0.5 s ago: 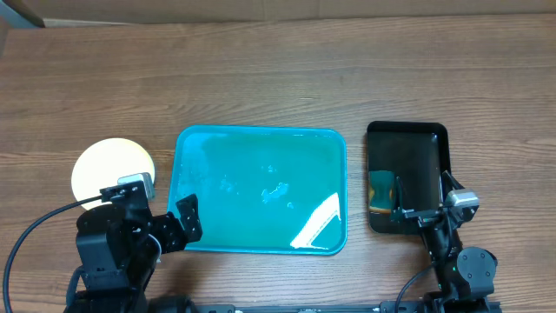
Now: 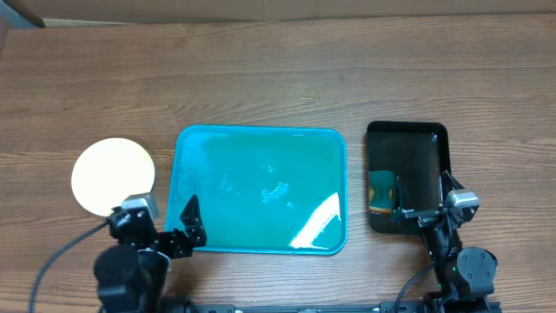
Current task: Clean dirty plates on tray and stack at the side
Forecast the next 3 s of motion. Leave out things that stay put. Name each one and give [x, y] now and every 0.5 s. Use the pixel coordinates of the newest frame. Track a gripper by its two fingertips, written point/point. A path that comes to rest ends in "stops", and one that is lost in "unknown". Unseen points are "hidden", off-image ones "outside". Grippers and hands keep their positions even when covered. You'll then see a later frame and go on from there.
robot's left gripper: [148, 204]/[194, 197] [158, 171]/[206, 179] [168, 181]/[213, 187] stops

